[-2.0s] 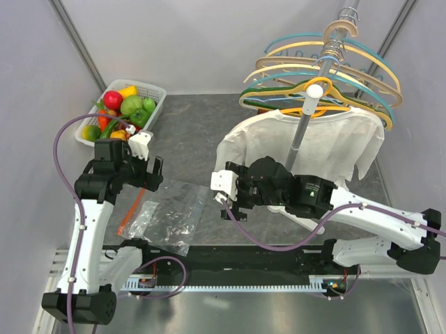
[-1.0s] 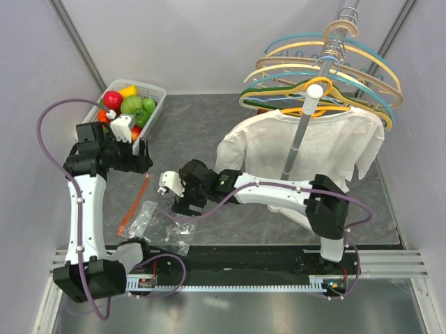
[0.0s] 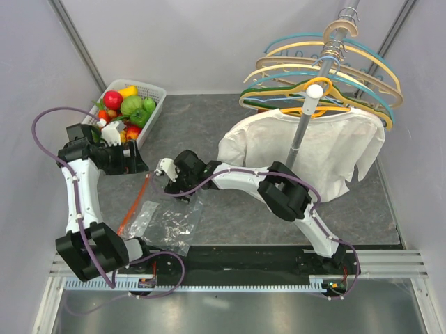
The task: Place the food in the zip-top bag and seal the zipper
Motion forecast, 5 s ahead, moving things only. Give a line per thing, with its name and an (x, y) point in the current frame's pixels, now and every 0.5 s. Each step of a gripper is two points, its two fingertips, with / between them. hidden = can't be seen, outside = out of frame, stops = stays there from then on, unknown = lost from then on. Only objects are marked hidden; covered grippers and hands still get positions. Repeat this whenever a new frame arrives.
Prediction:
clear zip-top bag with orange zipper: (166, 214) (166, 214) (166, 214) (166, 214) (165, 211) (162, 201) (149, 188) (147, 183) (167, 188) (176, 196) (179, 191)
robot's left gripper: (128, 170)/(147, 168) (128, 172)/(147, 170) (134, 188)/(150, 187) (134, 199)/(148, 199) (141, 203)/(152, 201) (157, 192)/(157, 192) (142, 171)/(142, 171) (148, 178)/(148, 178) (153, 176)/(157, 186) (147, 146)/(159, 172) (164, 170)/(172, 195)
robot's right gripper: (179, 200)/(185, 182) (183, 193)/(183, 193) (193, 197)/(193, 197) (194, 197)/(194, 197) (193, 197)/(193, 197) (194, 197)/(194, 197) (174, 188)/(181, 165) (166, 182)/(172, 161) (165, 175)/(165, 175) (189, 186)/(189, 186) (196, 185)/(196, 185)

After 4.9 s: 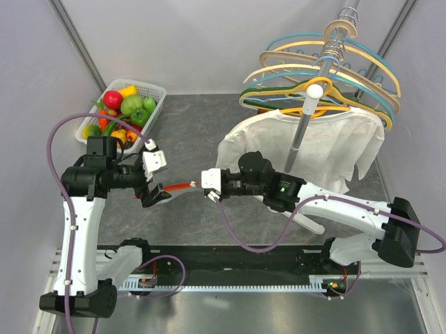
clear zip-top bag with orange zipper: (178, 191) (188, 192) (178, 193) (185, 190) (193, 195) (189, 193) (183, 196) (184, 194) (187, 192) (194, 188) (197, 182)
robot's left gripper: (164, 169)/(171, 194) (171, 196)/(171, 197) (167, 189)/(167, 189) (168, 182)/(168, 182) (167, 181)/(168, 187) (167, 179)/(167, 179) (169, 179)/(169, 179) (169, 180)/(169, 180) (170, 179)/(170, 179) (171, 178)/(171, 178) (172, 182)/(172, 187)
robot's right gripper: (196, 185)/(196, 185) (196, 185)/(196, 185) (192, 204)/(194, 172) (190, 203)/(192, 177) (197, 185)/(197, 184) (206, 213)/(207, 182) (193, 202)/(197, 184) (187, 205)/(189, 200) (190, 202)/(191, 199) (191, 193)/(191, 192) (190, 182)/(190, 182)

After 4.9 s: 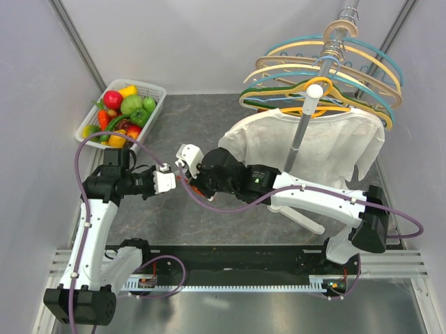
clear zip-top bag with orange zipper: (197, 183) (196, 176) (185, 163) (183, 157) (186, 160) (187, 163) (190, 167) (191, 166) (191, 166) (186, 163) (192, 176)
robot's left gripper: (172, 184)/(172, 184) (168, 152)/(177, 175) (141, 128)/(162, 136) (164, 150)/(176, 152) (182, 162)/(188, 162) (183, 162)/(187, 161) (184, 164)/(185, 164) (182, 167)/(185, 166) (183, 167)/(186, 166) (177, 169)/(177, 169) (182, 172)/(182, 172)
robot's right gripper: (192, 183)/(192, 183) (196, 178)/(196, 178) (191, 170)/(191, 170) (192, 153)/(192, 153) (189, 164)/(189, 164) (189, 167)/(189, 167) (190, 170)/(190, 170) (191, 168)/(191, 168) (189, 169)/(189, 169) (193, 167)/(194, 166) (176, 168)/(191, 159)

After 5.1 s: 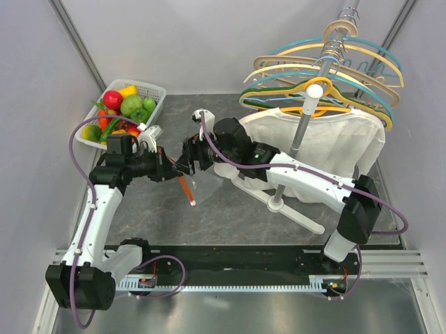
clear zip-top bag with orange zipper: (193, 178) (194, 182) (193, 184) (190, 184) (187, 183) (186, 166) (191, 161) (200, 161) (199, 154) stops
robot's left gripper: (182, 173)/(182, 173) (185, 175)/(185, 175) (187, 177)/(187, 177) (188, 179)/(188, 179) (188, 178)/(188, 178) (163, 172)/(163, 172) (173, 165)/(173, 165) (147, 150)/(157, 148) (114, 109)/(126, 108) (130, 109)/(135, 109) (135, 109)/(139, 109)
robot's right gripper: (174, 167)/(188, 157) (176, 170)/(184, 164) (178, 165)/(183, 162) (179, 166)/(185, 163) (185, 170)/(185, 170) (202, 151)/(202, 151) (203, 150)/(203, 150) (200, 156)/(200, 156) (196, 148)/(196, 148) stops

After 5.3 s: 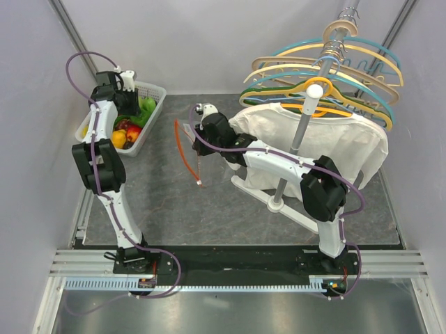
clear zip-top bag with orange zipper: (199, 152) (199, 153) (198, 153) (197, 150) (194, 148) (187, 147) (181, 146) stops
green bell pepper: (139, 118) (139, 116) (146, 115) (163, 123) (169, 142) (176, 151) (183, 159) stops
robot's left gripper: (135, 111)/(140, 111) (137, 111)/(137, 111) (135, 101)/(135, 101) (157, 117)/(157, 117) (155, 132)/(155, 132) (163, 133)/(163, 133) (154, 132)/(167, 135) (124, 97)/(137, 98) (137, 90)/(146, 91) (147, 92)/(152, 92) (149, 88)/(149, 88)
robot's right gripper: (195, 146)/(195, 146) (195, 146)/(195, 146) (195, 148)/(195, 148) (187, 143)/(187, 143) (186, 142)/(186, 142) (179, 138)/(179, 138) (174, 136)/(174, 136) (183, 139)/(183, 139) stops

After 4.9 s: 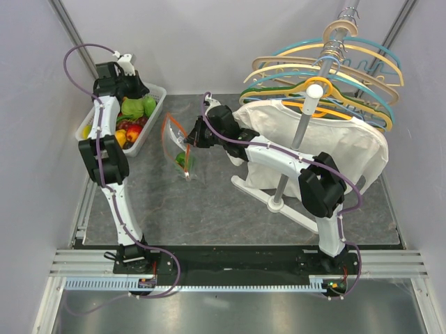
light green oblong gourd: (148, 105) (149, 95) (159, 118) (169, 145) (175, 157) (175, 157) (175, 157) (175, 157) (175, 157) (174, 158) (174, 161)
long green chili pepper: (111, 127) (111, 127) (111, 127) hidden (111, 127) (111, 127) (111, 127) (110, 121) (117, 103) (143, 101) (173, 126)
robot's left gripper: (149, 90)/(149, 90) (141, 70)/(141, 70) (153, 98)/(153, 98) (163, 126)/(163, 126) (127, 118)/(139, 117) (113, 112)/(125, 115) (116, 116)/(126, 121) (118, 118)/(120, 120) (112, 88)/(115, 89) (153, 93)/(155, 95) (174, 112)/(176, 115)
robot's right gripper: (186, 140)/(186, 140) (187, 143)/(187, 143) (187, 143)/(187, 143) (186, 143)/(186, 143) (182, 139)/(182, 139) (181, 139)/(181, 139) (180, 138)/(180, 138) (180, 139)/(180, 139) (180, 139)/(180, 139) (176, 140)/(176, 140) (174, 140)/(174, 140)

